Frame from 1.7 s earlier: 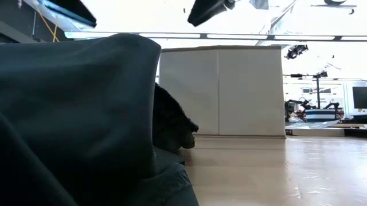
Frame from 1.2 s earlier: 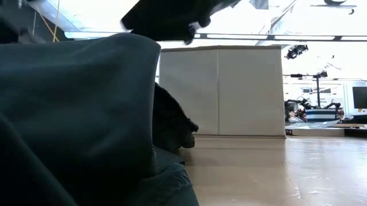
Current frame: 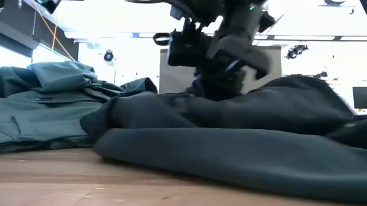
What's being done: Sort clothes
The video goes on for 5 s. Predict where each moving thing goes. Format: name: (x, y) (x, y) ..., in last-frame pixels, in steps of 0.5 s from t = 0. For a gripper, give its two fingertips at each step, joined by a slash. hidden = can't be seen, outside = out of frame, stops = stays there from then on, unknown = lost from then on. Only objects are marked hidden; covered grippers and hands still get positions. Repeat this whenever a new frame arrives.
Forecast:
beige fabric storage box: (221, 92) (221, 92) (221, 92) (221, 92) (220, 92) (226, 92) (236, 92) (241, 92) (245, 92) (247, 92) (249, 92)
black garment: (241, 133) (241, 94) (242, 55) (224, 37) (194, 32) hidden (227, 77) hidden hidden hidden hidden
left gripper: (50, 14)/(56, 7) (63, 18)/(68, 13) (76, 23)/(80, 18) (82, 25)/(84, 21) (82, 25)/(85, 21) (82, 25)/(84, 21) (85, 28)/(88, 23) (86, 30)/(88, 25) (85, 31)/(87, 25) (82, 37)/(85, 32) (73, 62)/(78, 59)
right gripper: (206, 117)/(212, 118) (215, 83)/(220, 83) (223, 48)/(228, 48) (215, 25)/(220, 25) (196, 9)/(200, 10) (238, 70)/(243, 70) (247, 79)/(255, 79) (246, 85)/(254, 85) (244, 94)/(253, 94) (237, 87)/(244, 86) (220, 61)/(220, 58)

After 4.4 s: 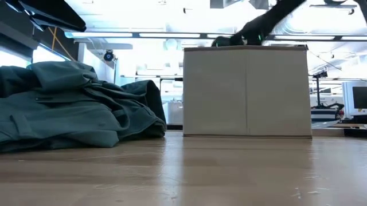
teal garment: (75, 108) (75, 108) (75, 108) (75, 107) (84, 81) (105, 98) (123, 121) stops
dark green garment: hidden hidden hidden hidden (80, 63) (96, 51) (122, 37) (175, 29) (218, 23) hidden hidden
left gripper: (84, 31)/(86, 26) (75, 57)/(80, 53) (66, 83)/(73, 80) (76, 89)/(80, 87) outside outside outside outside outside (109, 20)/(106, 8) (110, 27)/(108, 16)
right gripper: (241, 92)/(249, 92) (223, 66)/(224, 63) (206, 41)/(200, 35) (209, 45)/(202, 38) outside outside (158, 11)/(162, 13) outside outside (235, 72)/(241, 72) (248, 88)/(254, 88)

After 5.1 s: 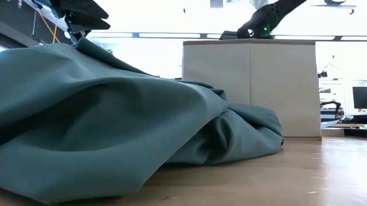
beige fabric storage box: (251, 89) (255, 89) (259, 88) (264, 87) stops
left gripper: (111, 27)/(108, 17) (111, 29)/(110, 18) (110, 31)/(110, 21) (110, 34)/(109, 24) (110, 34)/(109, 25) (110, 35)/(110, 26) (110, 36)/(110, 27) (109, 38)/(109, 28) (108, 39)/(108, 30) stops
right gripper: (252, 92)/(258, 92) (248, 60)/(253, 60) (251, 70)/(258, 70) (255, 80)/(262, 80) (263, 86)/(270, 86) (270, 89)/(276, 89) (240, 61)/(248, 61) (253, 84)/(261, 84) (214, 74)/(220, 66) (158, 53)/(162, 34) (140, 70)/(150, 59)

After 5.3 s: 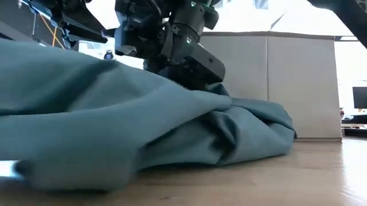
teal garment: (129, 119) (133, 108) (164, 58) (233, 9) (252, 26) hidden hidden hidden hidden hidden hidden
left gripper: (107, 41)/(107, 33) (103, 45)/(104, 37) (93, 53)/(95, 46) (91, 57)/(94, 50) stops
right gripper: (161, 112)/(181, 117) (166, 87)/(173, 88) (166, 31)/(172, 31) outside (246, 20)/(251, 20) (251, 72)/(258, 72) (235, 54)/(248, 54) (227, 65)/(239, 65) (256, 82)/(265, 82) (213, 44)/(221, 46) (215, 48)/(224, 49)

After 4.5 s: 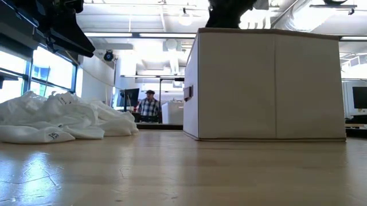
white sock: (34, 134) (34, 134) (34, 134) (34, 134) (34, 134) (34, 134) (47, 135) (62, 135) (144, 67) (187, 3) hidden
left gripper: (92, 57)/(95, 50) (92, 57)/(95, 50) (92, 57)/(95, 50) (92, 57)/(95, 50) (92, 57)/(95, 50) (93, 58)/(96, 52) (95, 92)/(98, 89) (96, 136)/(100, 134) (130, 72)/(132, 70) outside (219, 51)/(227, 44)
right gripper: (209, 41)/(218, 43) (216, 49)/(224, 49) (228, 61)/(237, 61) (255, 83)/(264, 83) (238, 66)/(249, 66) (260, 63)/(274, 63) outside outside outside outside outside

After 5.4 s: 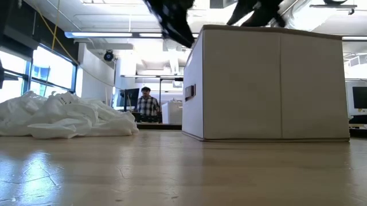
white plastic bag: (64, 116) (64, 116) (64, 116) (71, 113) (98, 99) (104, 94) (120, 89) (143, 81) (142, 85) (136, 96) (123, 108)
left gripper: (190, 48)/(194, 41) (139, 42)/(143, 38) (91, 97)/(95, 92) (72, 115)/(76, 111) (127, 46)/(130, 44) (140, 36)/(142, 34) (121, 59)/(124, 54) (86, 95)/(90, 89) (81, 94)/(85, 90) (115, 59)/(120, 53) (126, 61)/(128, 56)
right gripper: (227, 25)/(239, 28) (258, 74)/(272, 74) outside outside (200, 11)/(209, 22) (154, 29)/(161, 34) (150, 45)/(154, 48) outside outside (145, 31)/(149, 37) (124, 58)/(128, 65)

